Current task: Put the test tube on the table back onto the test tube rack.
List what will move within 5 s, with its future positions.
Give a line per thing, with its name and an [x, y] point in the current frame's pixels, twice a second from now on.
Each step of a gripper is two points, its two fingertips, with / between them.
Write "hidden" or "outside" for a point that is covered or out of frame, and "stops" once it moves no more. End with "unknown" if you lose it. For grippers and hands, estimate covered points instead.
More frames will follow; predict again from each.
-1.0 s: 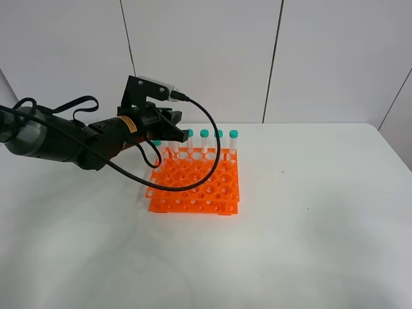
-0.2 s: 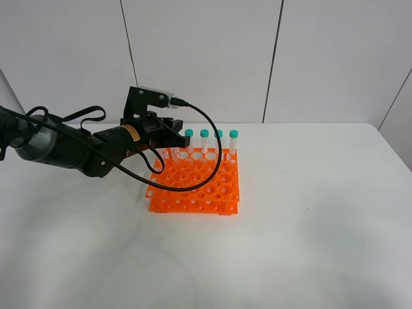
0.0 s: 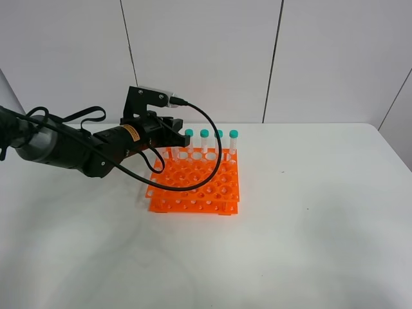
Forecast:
clear test tube with teal cap: [174, 144] [174, 147] [174, 149] [174, 151] [174, 155] [174, 158] stops
black robot gripper: [188, 141]/[181, 125] [188, 144]/[181, 128] [189, 147]/[181, 131] [189, 148]/[182, 132] [189, 154]/[182, 138] [189, 158]/[183, 142] [190, 160]/[185, 144] [188, 155]/[185, 140] [177, 135]/[175, 121] [166, 115]/[164, 102] [109, 128]/[106, 119]

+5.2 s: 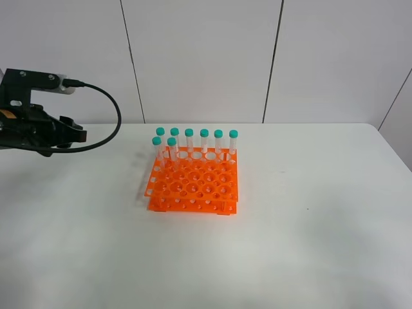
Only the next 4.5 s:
black robot gripper: [84, 136]/[80, 129] [58, 186]/[50, 170] [13, 236]/[18, 212] [2, 230]/[4, 207] outside outside outside outside outside outside

